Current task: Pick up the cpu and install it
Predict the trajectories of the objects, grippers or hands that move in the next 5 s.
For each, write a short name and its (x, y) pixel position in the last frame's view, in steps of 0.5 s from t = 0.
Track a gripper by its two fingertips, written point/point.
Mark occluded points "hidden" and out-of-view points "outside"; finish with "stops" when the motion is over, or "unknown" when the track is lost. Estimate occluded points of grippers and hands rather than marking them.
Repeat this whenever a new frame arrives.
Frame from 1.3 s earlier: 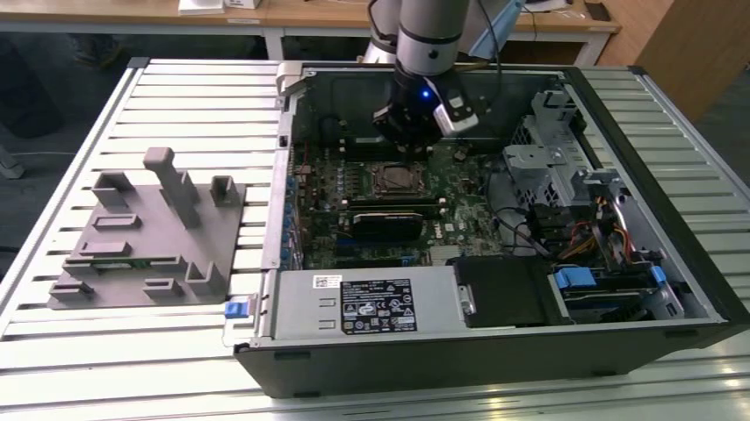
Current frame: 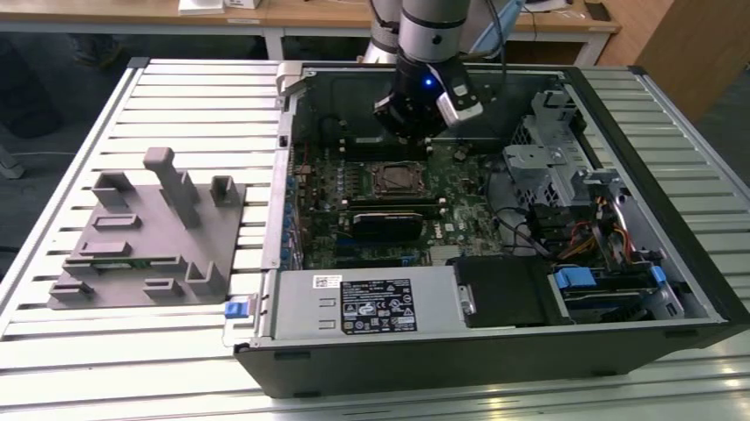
gripper: (409, 156)/(409, 156) (410, 152)/(410, 152) (410, 154)/(410, 154) (411, 159)/(411, 159) (412, 161)/(411, 161) (412, 164)/(412, 164) (413, 168)/(413, 168) (414, 175)/(414, 175) (415, 182)/(415, 182) stops

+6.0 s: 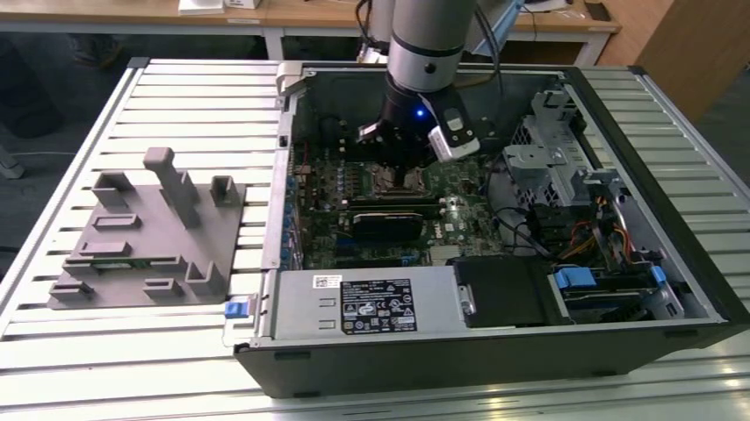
gripper: (397, 187)/(396, 187) (389, 188)/(388, 188) (386, 192)/(386, 192) (385, 196)/(385, 196) (385, 198)/(384, 198) (382, 201)/(382, 201) (379, 201)/(378, 201) stops

